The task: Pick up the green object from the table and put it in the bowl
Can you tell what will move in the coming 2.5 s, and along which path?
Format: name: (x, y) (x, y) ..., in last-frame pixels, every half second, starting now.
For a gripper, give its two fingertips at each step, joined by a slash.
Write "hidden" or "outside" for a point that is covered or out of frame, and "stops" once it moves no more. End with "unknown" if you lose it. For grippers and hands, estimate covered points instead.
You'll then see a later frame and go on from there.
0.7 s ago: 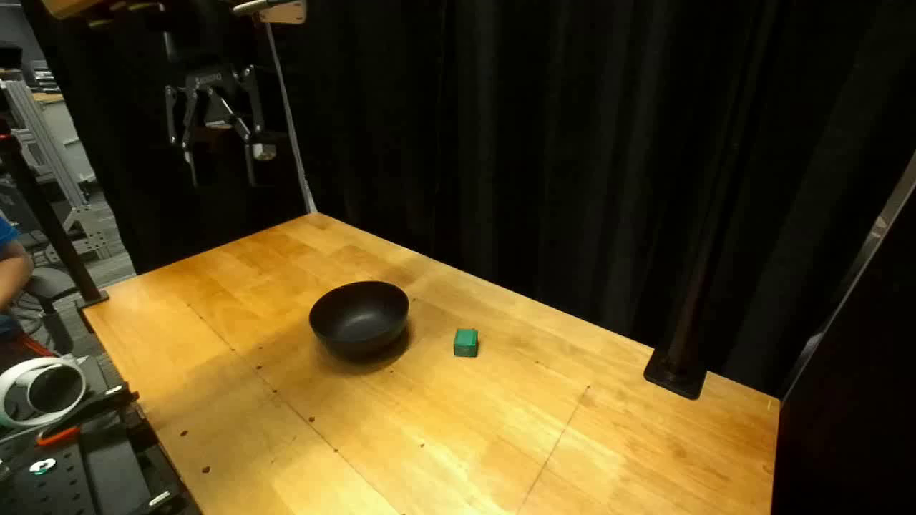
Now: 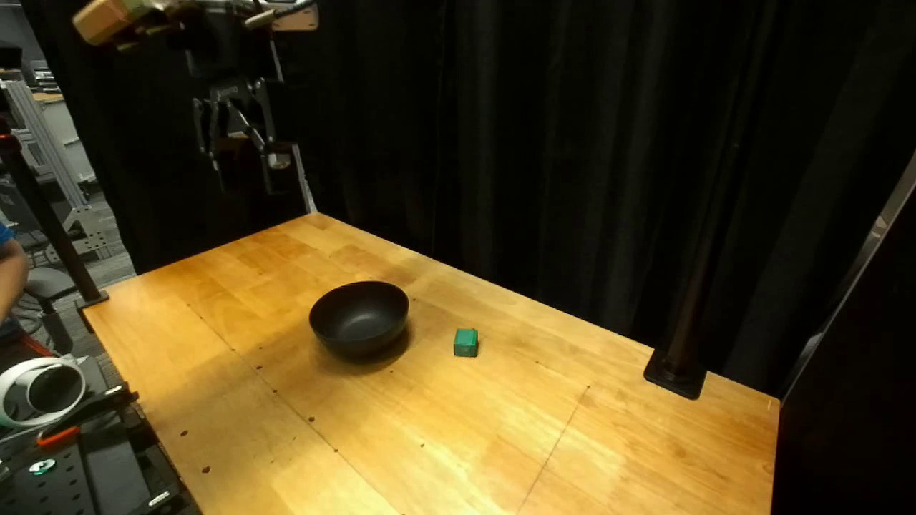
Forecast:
gripper: (281, 193)/(239, 195) (378, 268)/(356, 255) (435, 306)/(427, 282) (456, 335)/(456, 306) (465, 352)/(467, 323) (475, 346)/(476, 330)

